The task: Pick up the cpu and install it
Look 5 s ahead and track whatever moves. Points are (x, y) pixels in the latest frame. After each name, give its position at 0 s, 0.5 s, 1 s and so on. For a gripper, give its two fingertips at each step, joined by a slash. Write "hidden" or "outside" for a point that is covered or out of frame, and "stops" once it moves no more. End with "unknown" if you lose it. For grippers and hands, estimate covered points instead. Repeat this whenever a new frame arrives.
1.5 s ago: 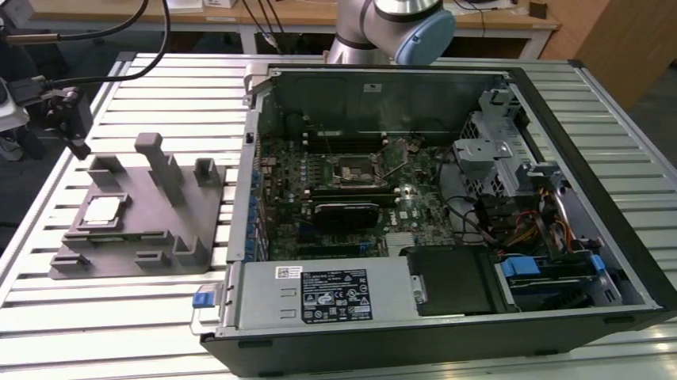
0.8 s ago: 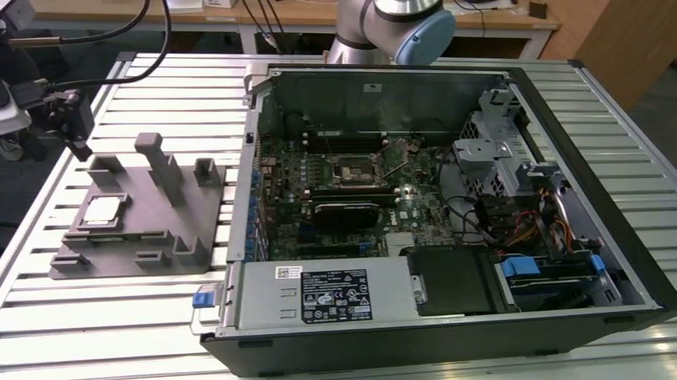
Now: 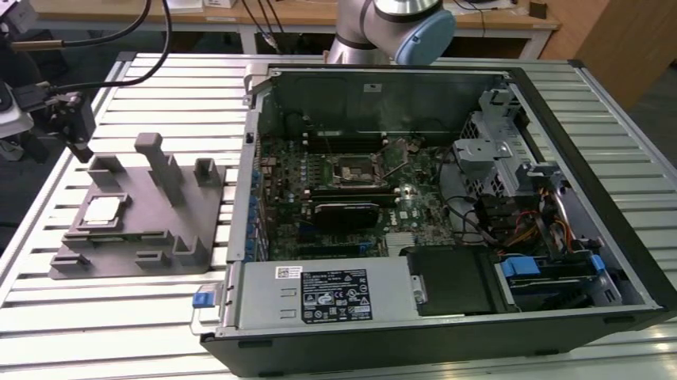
gripper: (92, 166)/(54, 167) (93, 167)/(55, 167) (93, 168)/(56, 168) (94, 169)/(57, 169) (95, 170)/(57, 170) (96, 171)/(59, 172) (99, 174)/(62, 175) (103, 178)/(67, 178) stops

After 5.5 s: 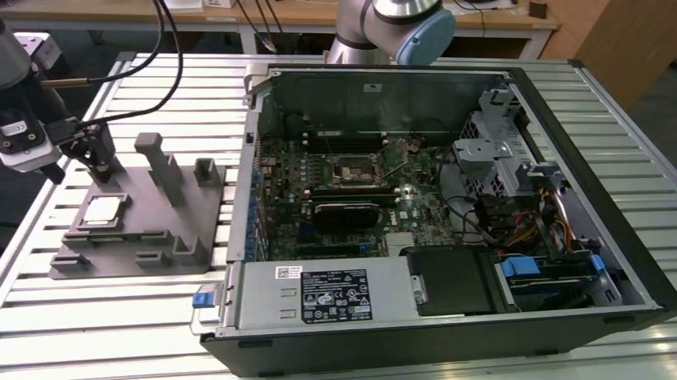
gripper: (110, 186)/(71, 187) (112, 192)/(72, 193) (116, 195)/(73, 197) (119, 200)/(75, 201) (121, 203)/(77, 205) (123, 206)/(80, 208) stops

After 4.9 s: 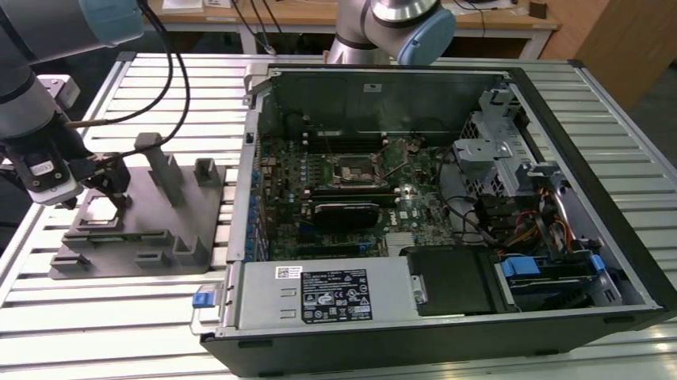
gripper: (125, 209)/(82, 211) (122, 206)/(79, 207) (117, 199)/(72, 200) (114, 195)/(70, 197) (115, 196)/(70, 198) (115, 196)/(70, 198) (115, 196)/(70, 198) (115, 197)/(70, 198) (117, 198)/(71, 200) (110, 200)/(82, 201) (110, 200)/(82, 201)

